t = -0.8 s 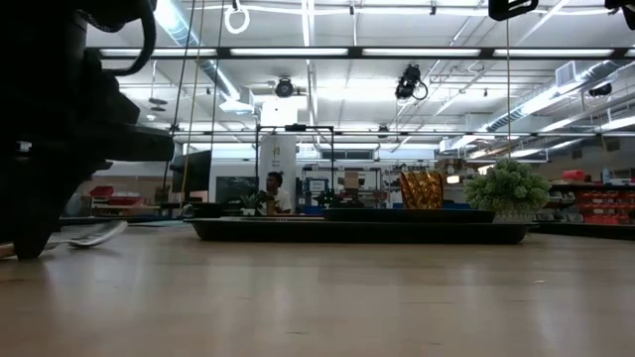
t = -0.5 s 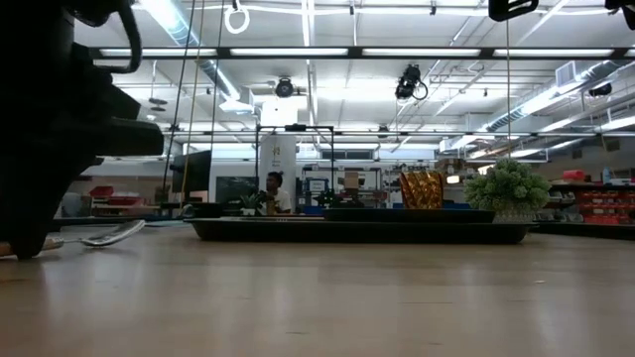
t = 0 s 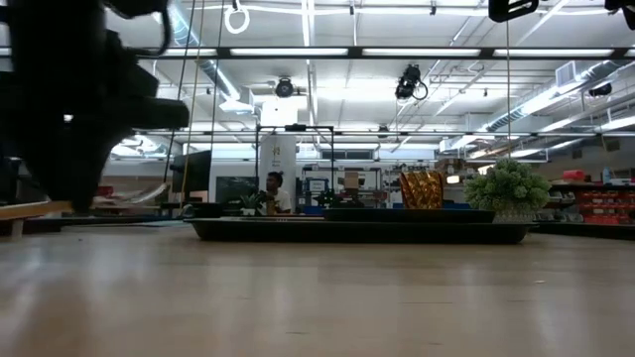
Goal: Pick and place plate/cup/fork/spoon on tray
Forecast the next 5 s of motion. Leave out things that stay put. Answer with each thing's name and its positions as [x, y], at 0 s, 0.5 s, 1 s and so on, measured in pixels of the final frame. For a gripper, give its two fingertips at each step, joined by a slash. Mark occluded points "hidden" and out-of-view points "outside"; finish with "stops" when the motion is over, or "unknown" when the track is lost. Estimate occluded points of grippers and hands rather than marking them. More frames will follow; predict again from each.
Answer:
metal spoon with wooden handle: [76, 205] [186, 194] [237, 192] [246, 206] [248, 222] hidden hidden hidden hidden hidden hidden
robot's left gripper: [58, 211]/[72, 213] [174, 199]/[185, 201] [233, 196]/[243, 195] [241, 210]/[250, 209] [241, 227]/[250, 226] [247, 230]/[257, 230] [243, 231]/[259, 229] [238, 203]/[256, 202] [268, 139]/[283, 130] [271, 60]/[283, 52] [298, 16]/[306, 10]
robot's right gripper: outside outside outside outside outside outside outside outside outside [502, 8]/[498, 11] [482, 33]/[481, 33]

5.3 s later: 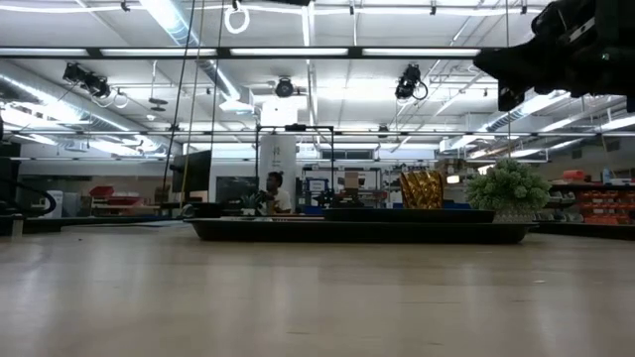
robot's left gripper: [309, 3]/outside outside outside outside outside outside outside [94, 34]/[63, 19] [94, 24]/[63, 8] stops
robot's right gripper: [475, 60]/[474, 60] [482, 101]/[482, 102] [480, 116]/[480, 116] [480, 115]/[480, 116] [480, 115]/[480, 116] [480, 111]/[480, 112] stops

